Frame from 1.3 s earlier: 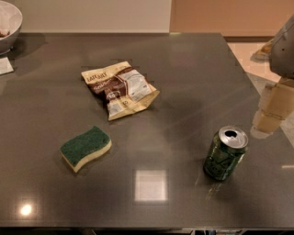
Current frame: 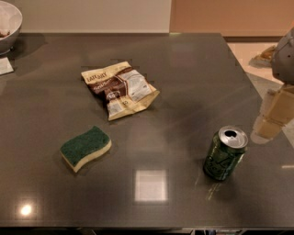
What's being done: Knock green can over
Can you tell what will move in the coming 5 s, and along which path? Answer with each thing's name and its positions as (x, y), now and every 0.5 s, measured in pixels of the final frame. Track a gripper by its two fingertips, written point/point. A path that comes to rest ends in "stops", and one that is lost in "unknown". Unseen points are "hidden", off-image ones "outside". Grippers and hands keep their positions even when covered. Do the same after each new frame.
green soda can: (226, 153) (226, 153) (226, 153) (226, 153) (226, 153) (225, 154) (222, 149) (216, 142) (213, 137) (211, 133) (207, 132)
robot gripper: (250, 63)/(257, 140) (244, 76)/(256, 156) (238, 88)/(256, 172) (232, 100)/(254, 186) (226, 107)/(249, 191) (219, 125)/(232, 175) (213, 126)/(222, 163) (209, 119)/(215, 154) (206, 114)/(212, 147) (204, 111)/(210, 143) (197, 112)/(206, 143)

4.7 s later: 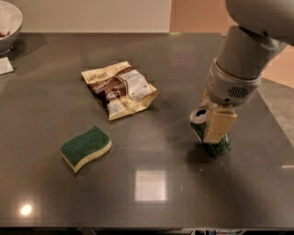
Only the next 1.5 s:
green soda can: (211, 131) (205, 132) (201, 133) (197, 136)
robot gripper: (203, 110)/(209, 141) (195, 112)/(204, 143) (190, 115)/(197, 145) (188, 111)/(196, 160)

